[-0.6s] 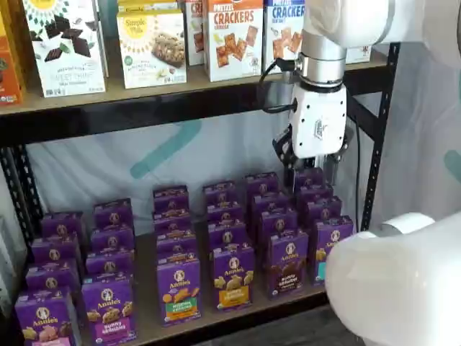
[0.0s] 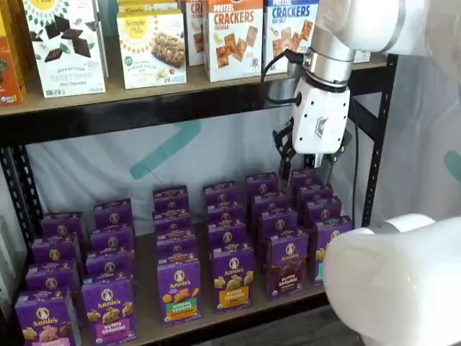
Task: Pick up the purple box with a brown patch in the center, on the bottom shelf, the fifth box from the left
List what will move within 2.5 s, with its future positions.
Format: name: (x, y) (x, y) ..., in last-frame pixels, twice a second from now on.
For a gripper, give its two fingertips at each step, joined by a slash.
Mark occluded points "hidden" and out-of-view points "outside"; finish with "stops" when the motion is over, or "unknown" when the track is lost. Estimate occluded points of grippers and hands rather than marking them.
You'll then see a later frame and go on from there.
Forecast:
white robot gripper with black fingers: (286, 189)/(327, 185) (289, 206)/(326, 200) (285, 220)/(321, 214) (281, 231)/(314, 225) (274, 241)/(307, 236) (262, 251)/(293, 245)

